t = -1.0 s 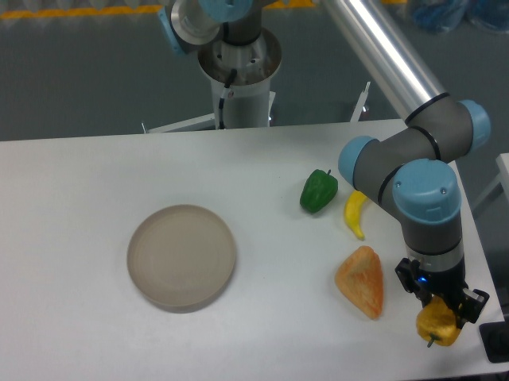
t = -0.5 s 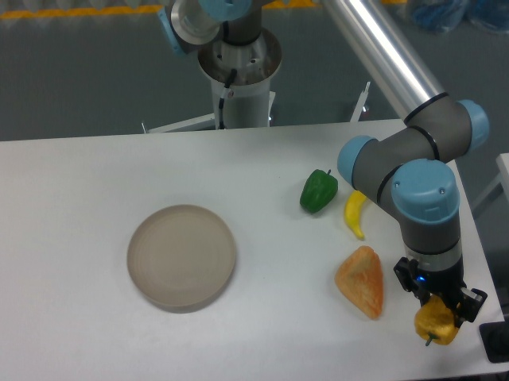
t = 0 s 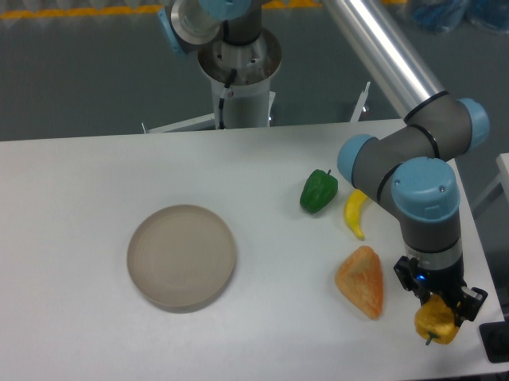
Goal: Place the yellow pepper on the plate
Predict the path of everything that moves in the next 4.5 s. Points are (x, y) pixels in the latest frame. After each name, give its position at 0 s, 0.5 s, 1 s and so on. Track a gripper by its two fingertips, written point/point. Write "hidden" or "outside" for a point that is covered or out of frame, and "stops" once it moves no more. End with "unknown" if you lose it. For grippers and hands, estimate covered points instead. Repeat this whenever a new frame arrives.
yellow pepper: (436, 320) (427, 300) (419, 279) (324, 256) (242, 248) (200, 252) stops
gripper: (454, 320)/(436, 311) (457, 319)/(438, 310) (435, 277)/(416, 270) (344, 241)/(327, 237) (241, 243)/(225, 241) (209, 247)/(194, 244) (205, 251)/(190, 248) (217, 251)/(177, 242) (223, 253)/(181, 243) (308, 236)/(264, 225)

